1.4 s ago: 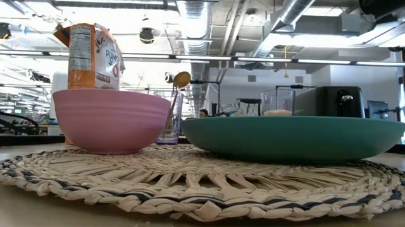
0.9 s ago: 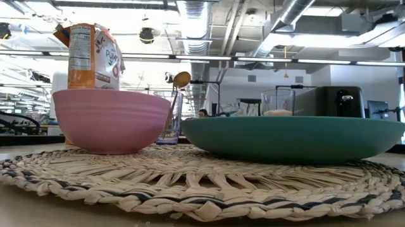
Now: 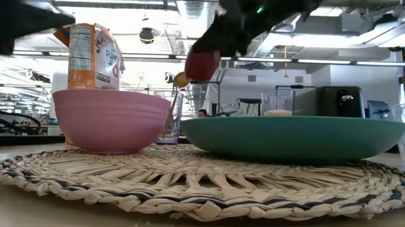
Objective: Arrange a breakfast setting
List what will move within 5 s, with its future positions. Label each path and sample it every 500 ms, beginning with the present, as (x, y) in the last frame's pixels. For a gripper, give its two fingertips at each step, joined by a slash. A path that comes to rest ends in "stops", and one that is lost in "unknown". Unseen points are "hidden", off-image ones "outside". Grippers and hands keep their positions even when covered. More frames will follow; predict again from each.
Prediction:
red apple: (202, 62) (199, 85) (196, 109) (194, 128) stops
pink bowl: (111, 120) (111, 120) (111, 120) (111, 120) (111, 120) (111, 120) (111, 120) (112, 120) (113, 120) (115, 120) (120, 120)
robot's left gripper: (75, 17)/outside (78, 29)/outside (79, 14)/outside (79, 14)/outside (79, 14)/outside (75, 15)/outside outside outside outside (66, 109)/(57, 118) (80, 113)/(69, 120)
robot's right gripper: (196, 49)/(203, 58) (183, 107)/(190, 109) (183, 122)/(192, 123) (184, 125)/(193, 124) (190, 94)/(198, 98) (220, 53)/(219, 65) (275, 54)/(253, 69) (287, 47)/(259, 65) (295, 45)/(263, 63) (295, 45)/(263, 63) (292, 47)/(261, 64)

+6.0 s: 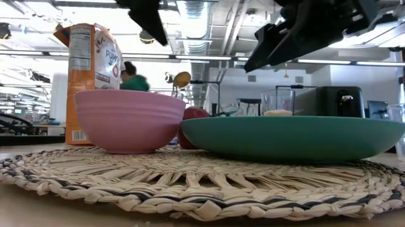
gold spoon: (173, 105) (173, 105) (173, 105) (173, 105) (173, 105) (174, 104) (174, 104) (177, 85) (181, 67) hidden hidden
robot's left gripper: (162, 42)/(165, 46) (176, 61)/(180, 68) (181, 70)/(185, 77) (180, 75)/(184, 82) (183, 79)/(186, 83) (184, 80)/(185, 81) (183, 78)/(183, 79) (187, 71)/(187, 71) (188, 46)/(188, 46) (186, 10)/(186, 10) outside
robot's right gripper: (269, 63)/(247, 70) (263, 72)/(245, 77) (267, 82)/(248, 85) stops

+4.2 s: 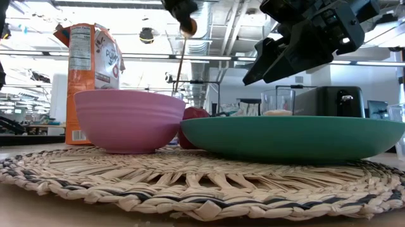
gold spoon: (182, 55) hidden hidden hidden (34, 86) (36, 126) (38, 141) (41, 148) (44, 150) stops
robot's left gripper: (189, 30)/(189, 30) outside outside outside (63, 86)/(63, 86) (68, 121)/(68, 121) (79, 139)/(79, 139) (82, 143)/(84, 141) (82, 132)/(86, 128) (108, 68)/(109, 58) (146, 21)/(145, 18)
robot's right gripper: (264, 81)/(245, 84) (264, 81)/(245, 84) (264, 81)/(246, 84) (259, 74)/(241, 78) (253, 67)/(237, 73) (254, 68)/(237, 73) (253, 67)/(237, 72) (252, 66)/(236, 71) (252, 66)/(236, 71) (250, 62)/(236, 71) (262, 9)/(253, 25)

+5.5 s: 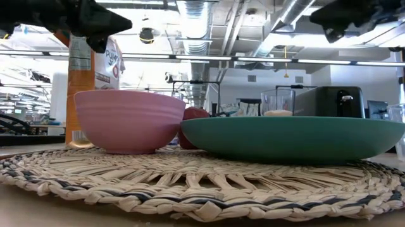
robot's left gripper: (133, 24)/(133, 24) (118, 35)/(118, 35) (110, 57)/(110, 57) (100, 44)/(100, 44) stops
robot's right gripper: (310, 17)/(307, 20) (335, 28)/(333, 30) (326, 33)/(325, 34) (323, 57)/(321, 59) (322, 59)/(321, 61) stops

